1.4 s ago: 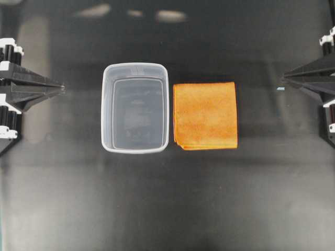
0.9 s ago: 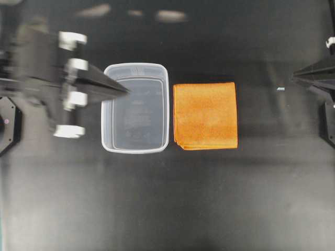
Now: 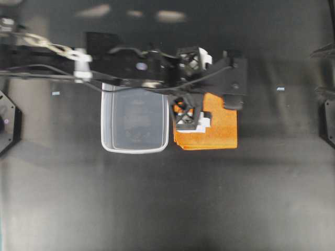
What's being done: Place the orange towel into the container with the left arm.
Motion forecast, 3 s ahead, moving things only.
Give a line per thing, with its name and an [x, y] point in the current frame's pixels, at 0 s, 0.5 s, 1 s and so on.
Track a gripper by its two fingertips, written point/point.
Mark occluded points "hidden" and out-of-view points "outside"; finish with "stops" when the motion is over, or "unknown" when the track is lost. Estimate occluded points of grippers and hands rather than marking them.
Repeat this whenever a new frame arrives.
orange towel: [205, 116] [205, 116] [208, 119] [185, 113] [137, 109] [137, 110] [137, 119]
robot's left gripper: [210, 81]/[209, 119] [207, 97]/[205, 128] [206, 118]/[205, 125] [207, 98]/[206, 105] [134, 97]/[134, 103] [137, 102]/[137, 107] [137, 88]/[134, 122]
robot's right gripper: [320, 94]/[314, 50] [332, 91]/[325, 47] [334, 90]/[327, 45] outside/[334, 43] stops

